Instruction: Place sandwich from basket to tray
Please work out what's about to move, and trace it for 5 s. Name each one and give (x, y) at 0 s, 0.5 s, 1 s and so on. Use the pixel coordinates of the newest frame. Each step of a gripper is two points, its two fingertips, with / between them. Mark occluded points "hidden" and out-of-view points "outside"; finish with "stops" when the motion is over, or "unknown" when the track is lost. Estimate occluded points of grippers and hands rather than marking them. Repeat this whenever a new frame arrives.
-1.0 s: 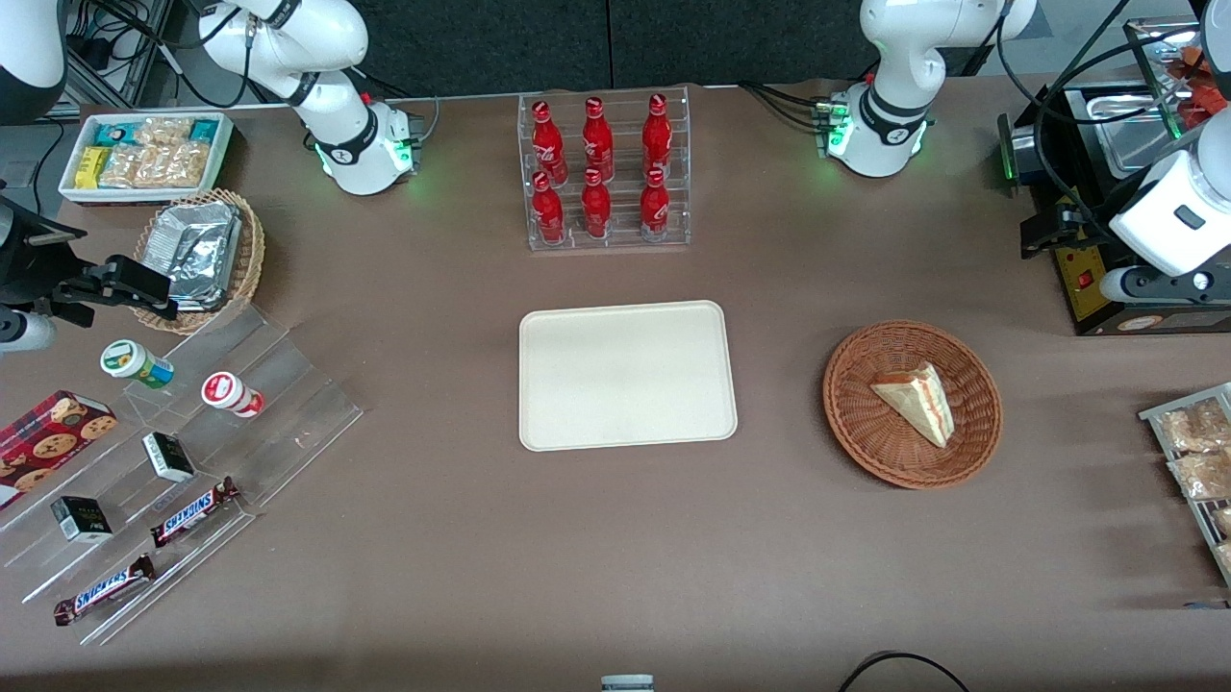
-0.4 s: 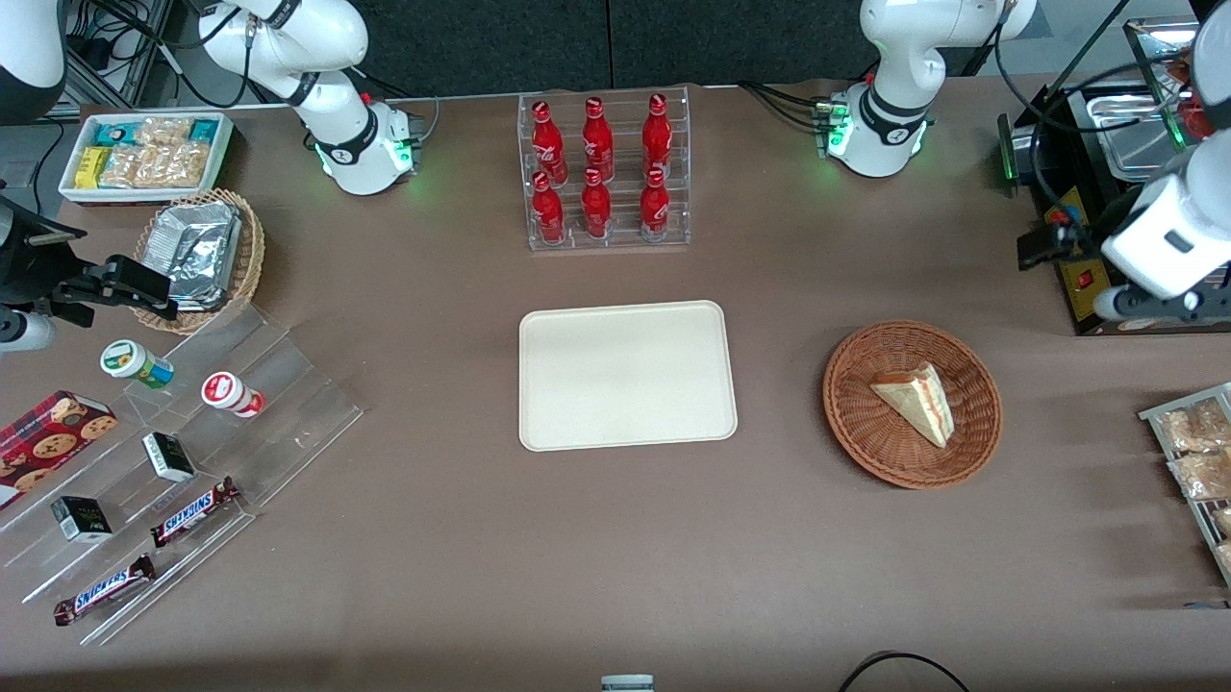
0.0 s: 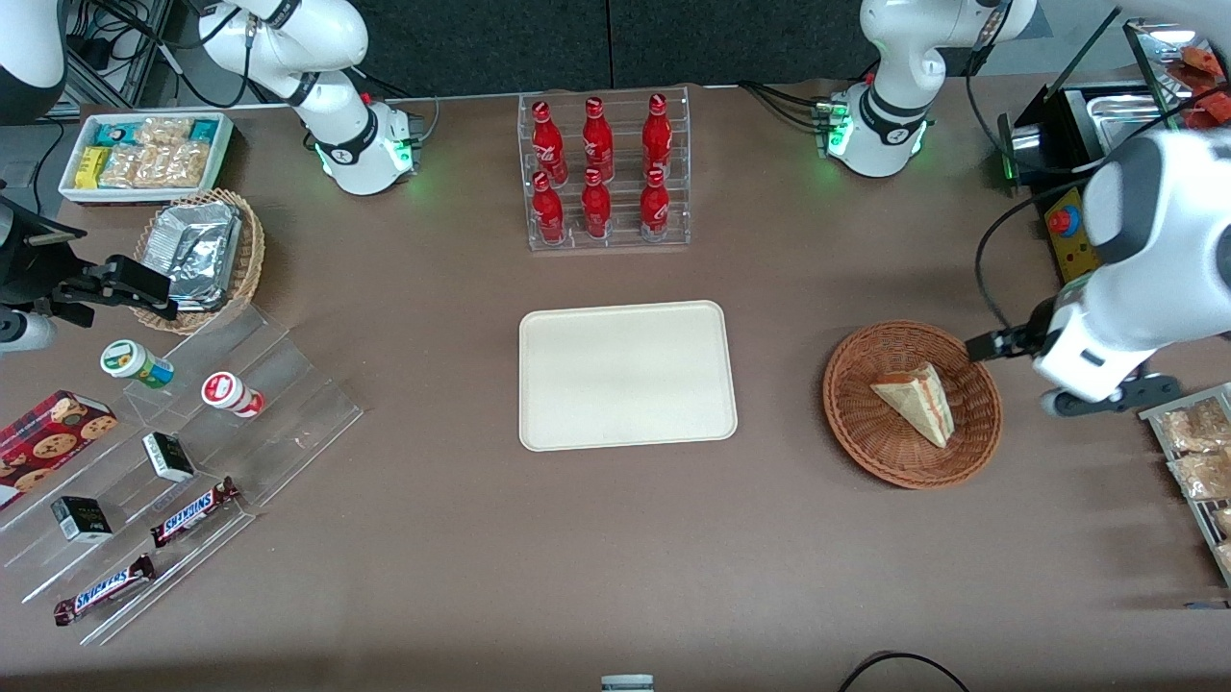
triangular sandwich: (919, 400) (919, 400) (919, 400) (919, 400) (921, 401) (916, 398) (851, 378) (746, 362) (656, 367) (617, 370) (615, 365)
gripper: (974, 356)/(1040, 344) (931, 382)/(986, 364) (913, 396)/(952, 365) (908, 393)/(944, 361) (909, 392)/(932, 370) (916, 389)/(926, 380) (858, 346)/(867, 341) (735, 321)/(744, 318) (638, 342)/(646, 340) (608, 344)/(616, 343) (610, 342)/(618, 341)

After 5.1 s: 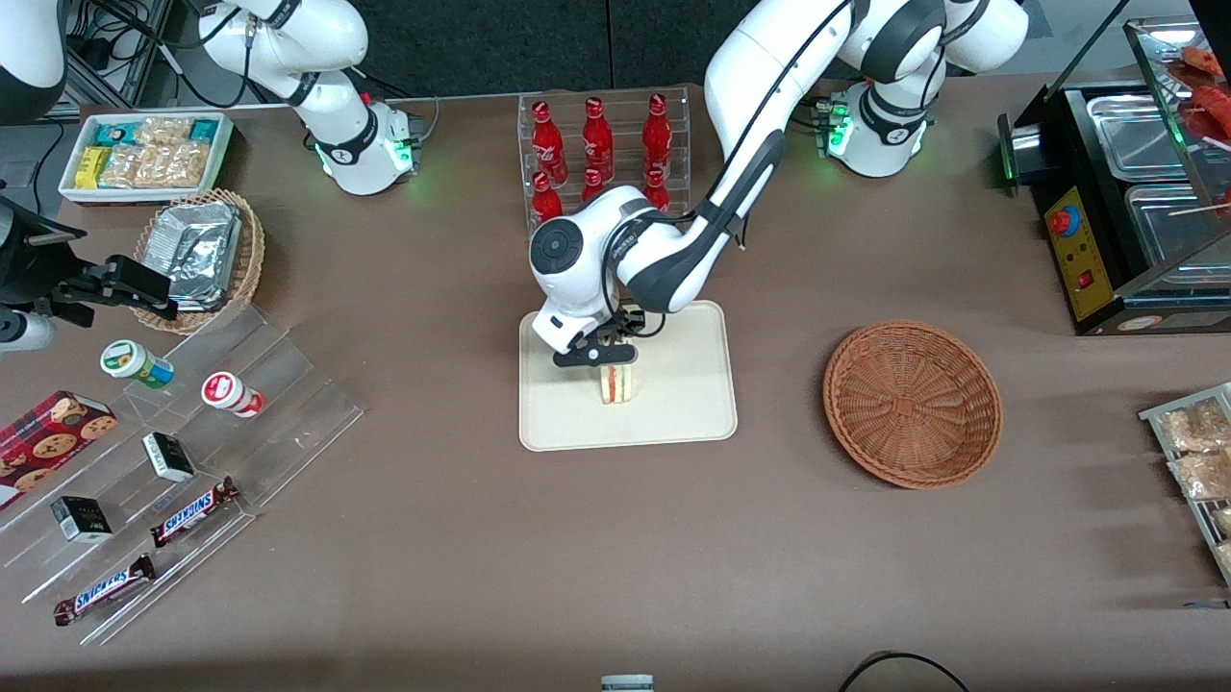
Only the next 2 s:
gripper: (612, 342)/(619, 341) (606, 343)/(630, 340) (612, 345)/(668, 332) (776, 319)/(843, 295) (931, 292)/(1008, 280)

